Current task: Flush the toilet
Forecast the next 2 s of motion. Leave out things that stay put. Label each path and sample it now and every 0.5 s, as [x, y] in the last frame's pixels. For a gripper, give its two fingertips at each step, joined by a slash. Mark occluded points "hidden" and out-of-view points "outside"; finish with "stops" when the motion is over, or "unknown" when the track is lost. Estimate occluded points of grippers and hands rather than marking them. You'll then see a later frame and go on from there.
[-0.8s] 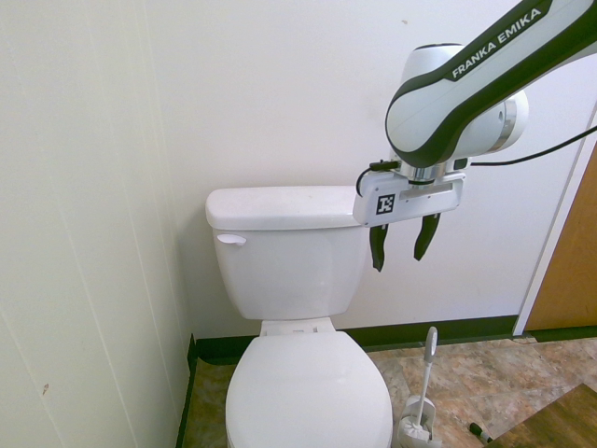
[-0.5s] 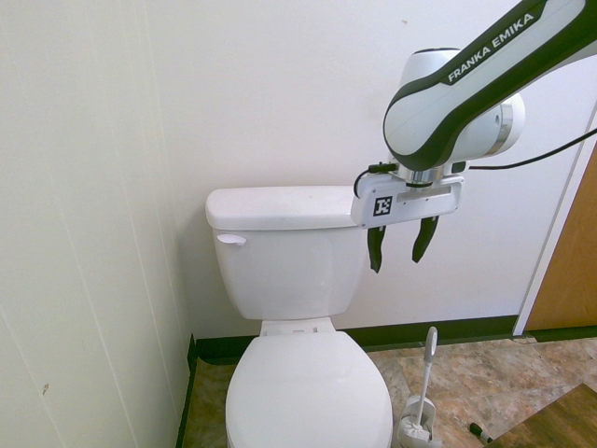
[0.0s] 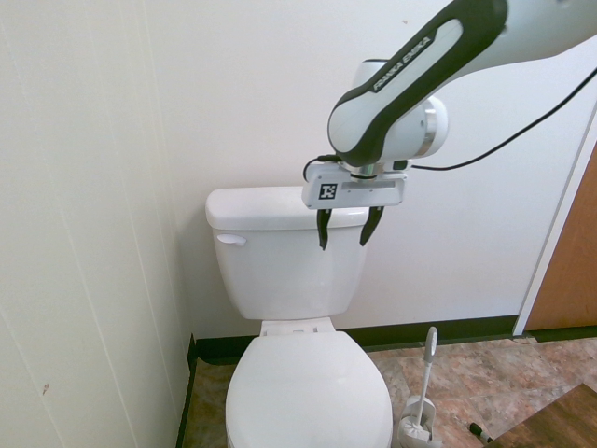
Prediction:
Franka robot gripper: [324, 249]/[362, 245] [278, 242]/[311, 240] [240, 235]/[265, 235] [232, 233]/[243, 234] [230, 233]/[233, 233]

